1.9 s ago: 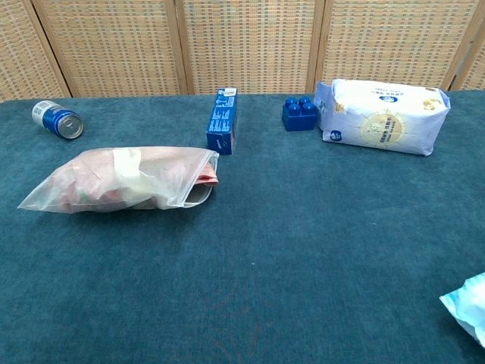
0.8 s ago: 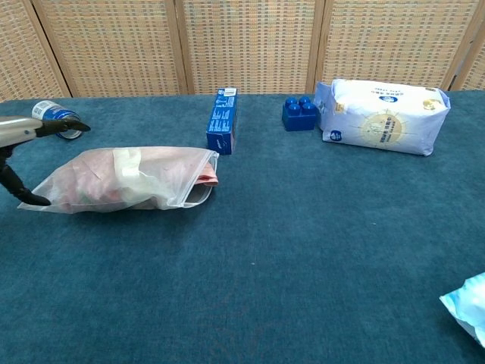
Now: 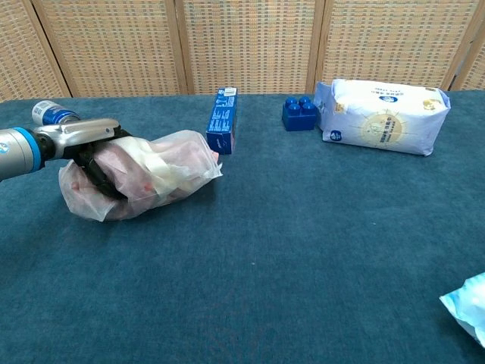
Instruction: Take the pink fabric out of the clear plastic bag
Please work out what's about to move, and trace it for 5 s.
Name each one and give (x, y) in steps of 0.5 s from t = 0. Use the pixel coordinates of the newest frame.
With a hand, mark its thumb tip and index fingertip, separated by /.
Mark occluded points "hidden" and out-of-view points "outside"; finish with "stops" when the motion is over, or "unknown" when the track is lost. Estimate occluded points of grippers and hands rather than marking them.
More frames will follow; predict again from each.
clear plastic bag: (138, 174) (144, 123) (200, 94) (237, 59) (272, 54) (292, 57) (308, 56) (317, 54) (323, 54) (324, 52) (324, 49)
pink floral fabric: (139, 174) (145, 125) (200, 97) (237, 60) (271, 55) (291, 58) (306, 58) (314, 56) (320, 55) (322, 52) (322, 50)
left robot hand: (125, 198)/(144, 150) (130, 156)/(136, 99) (174, 140)/(181, 68) (208, 103)/(215, 21) (238, 97)/(250, 13) (257, 100)/(270, 16) (273, 98)/(285, 15) (281, 96)/(294, 13) (287, 97)/(300, 12) (290, 94)/(302, 9) (290, 90)/(301, 5)
right robot hand: outside outside outside outside (470, 4)/(466, 0) (412, 8)/(408, 0) (374, 22)/(370, 0) (360, 34)/(355, 0) (355, 40)/(346, 0) (352, 40)/(341, 0) (350, 35)/(340, 0)

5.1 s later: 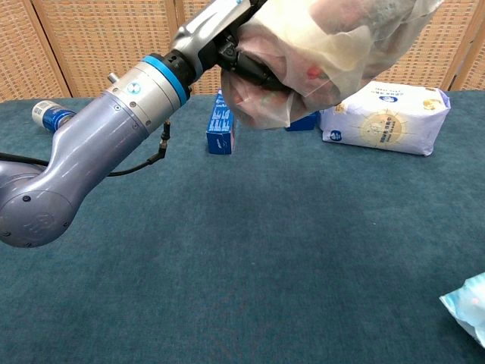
clear plastic bag: (324, 49) (323, 50) (318, 64) (274, 115) (266, 190) (291, 206) (296, 205) (299, 203) (307, 200) (312, 199) (315, 199)
pink floral fabric: (322, 49) (321, 50) (317, 64) (273, 115) (265, 191) (283, 210) (289, 208) (294, 207) (302, 204) (307, 202) (311, 201)
left robot hand: (289, 89)/(301, 5) (287, 90)/(299, 5) (273, 111)/(294, 6) (193, 143)/(214, 48) (139, 171)/(170, 85) (140, 207)/(182, 139) (181, 230)/(216, 193) (194, 231)/(222, 204) (211, 225)/(229, 207) (222, 225)/(232, 213) (227, 224)/(234, 215)
right robot hand: (349, 33)/(340, 0) (349, 33)/(340, 0) (356, 44)/(345, 14) (317, 113)/(304, 83) (294, 168)/(281, 139) (314, 189)/(299, 158) (322, 186)/(307, 154) (326, 184)/(311, 152) (334, 179)/(318, 148) (338, 176)/(322, 145) (341, 174)/(325, 144)

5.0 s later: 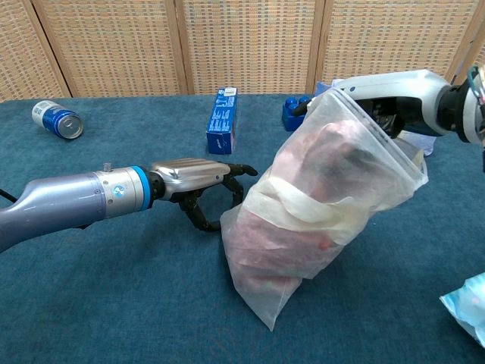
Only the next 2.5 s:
clear plastic bag: (315, 199) (310, 196) (268, 180) (170, 183) (79, 171) (55, 159)
pink floral fabric: (311, 201) (306, 197) (286, 173) (309, 174) (341, 184) (352, 174)
left robot hand: (227, 224)/(234, 215) (222, 216)/(230, 206) (177, 184)/(184, 175) (90, 155)/(97, 147) (23, 134)/(30, 127) outside
right robot hand: (341, 174)/(325, 144) (338, 171)/(324, 141) (343, 151)/(327, 118) (364, 132)/(361, 100) (403, 111)/(403, 79) (427, 98)/(427, 67)

